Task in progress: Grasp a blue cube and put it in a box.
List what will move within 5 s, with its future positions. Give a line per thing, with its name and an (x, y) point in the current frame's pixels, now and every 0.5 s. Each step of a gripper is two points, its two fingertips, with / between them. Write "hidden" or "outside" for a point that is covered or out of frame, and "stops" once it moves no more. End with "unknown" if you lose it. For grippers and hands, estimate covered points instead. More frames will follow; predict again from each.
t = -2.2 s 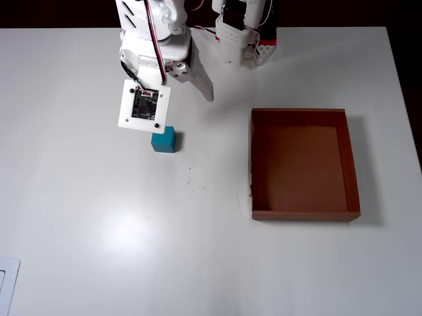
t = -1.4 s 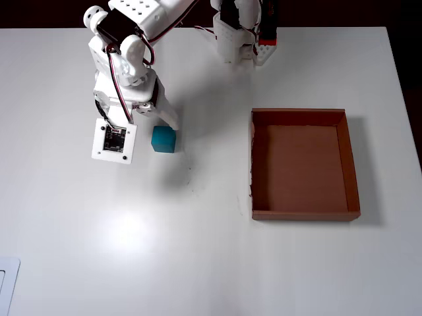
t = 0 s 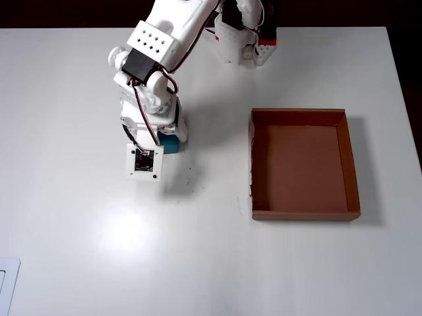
blue cube: (167, 141) (166, 140) (165, 139) hidden hidden hidden hidden hidden (291, 153) stops
gripper: (161, 143)/(168, 147) (161, 143)/(163, 145) (161, 142)/(163, 143) (155, 139)/(156, 140) (180, 126)/(182, 127) (235, 116)/(237, 117) (280, 124)/(283, 125) (288, 147)/(291, 148) (284, 155)/(285, 156) (281, 154)/(283, 154) (280, 152)/(289, 156)

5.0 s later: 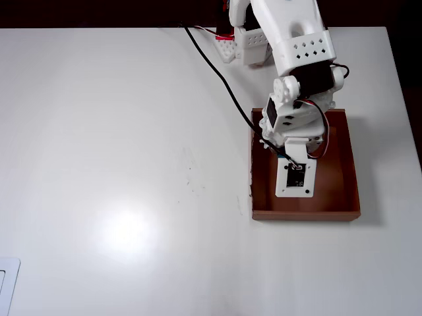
gripper: (280, 152)/(289, 156) (280, 145)/(306, 157) (272, 127)/(303, 140) (258, 115)/(290, 127) (254, 100)/(284, 107) (259, 98)/(286, 102) (260, 109)/(282, 113) (265, 113)/(282, 116) (265, 108)/(280, 111) (263, 105)/(279, 108) (263, 105)/(278, 108)

